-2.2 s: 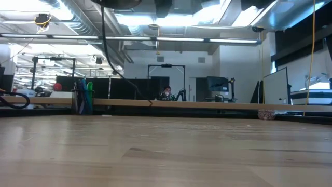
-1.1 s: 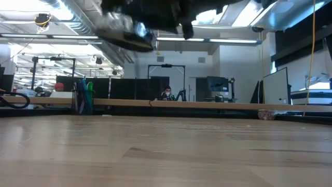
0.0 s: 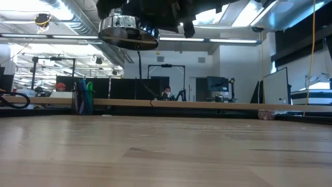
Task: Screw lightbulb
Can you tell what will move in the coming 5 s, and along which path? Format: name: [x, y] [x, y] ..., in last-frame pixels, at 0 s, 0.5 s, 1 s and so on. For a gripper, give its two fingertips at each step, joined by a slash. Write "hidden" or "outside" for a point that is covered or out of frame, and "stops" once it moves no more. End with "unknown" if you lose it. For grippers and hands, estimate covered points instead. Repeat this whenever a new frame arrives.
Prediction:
chrome lamp socket base: [129, 27] [130, 30] [132, 30] [134, 38] [136, 71] [137, 101] [136, 99] [135, 97] [134, 99] [131, 104] [130, 107]
white lightbulb: hidden hidden hidden hidden [135, 23] [134, 49] [120, 57] [93, 83] [83, 102] [86, 103] [88, 103]
robot's left gripper: outside [155, 14]/[159, 2] [155, 7]/outside [154, 8]/outside [149, 44]/[151, 38] [144, 57]/[146, 54] [125, 52]/[127, 49] [70, 90]/[75, 92] [62, 106]/[69, 109] [63, 106]/[69, 109] [66, 99]/[70, 100]
robot's right gripper: [125, 12]/[135, 23] [126, 15]/[135, 25] [127, 18]/[136, 27] [131, 30]/[141, 38] [129, 69]/[138, 71] [131, 97]/[139, 96] [130, 94]/[139, 94] [129, 92]/[138, 92] [129, 93]/[139, 92] [129, 110]/[139, 109] [138, 94]/[157, 97]

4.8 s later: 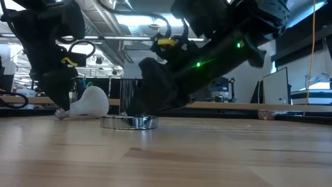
white lightbulb: [87, 103] [89, 103] [91, 103] [91, 103] [91, 103] [91, 103] [90, 103] [88, 103] [81, 103] [73, 103] [65, 102]
robot's left gripper: [64, 104]/[69, 107] [83, 68]/[84, 64] [97, 20]/[94, 13] [97, 1]/outside [86, 21]/[77, 12] [81, 32]/[74, 24] [88, 40]/[82, 33] [88, 44]/[82, 37] stops
robot's right gripper: [129, 114]/[145, 114] [156, 27]/[170, 40] outside/[191, 20] [213, 11]/[207, 35] [236, 16]/[226, 39] [252, 30]/[246, 51] [258, 42]/[253, 60] [263, 42]/[253, 60] stops

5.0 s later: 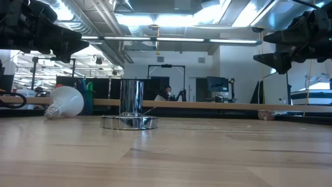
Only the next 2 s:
white lightbulb: [65, 102] [54, 102] [48, 102] stops

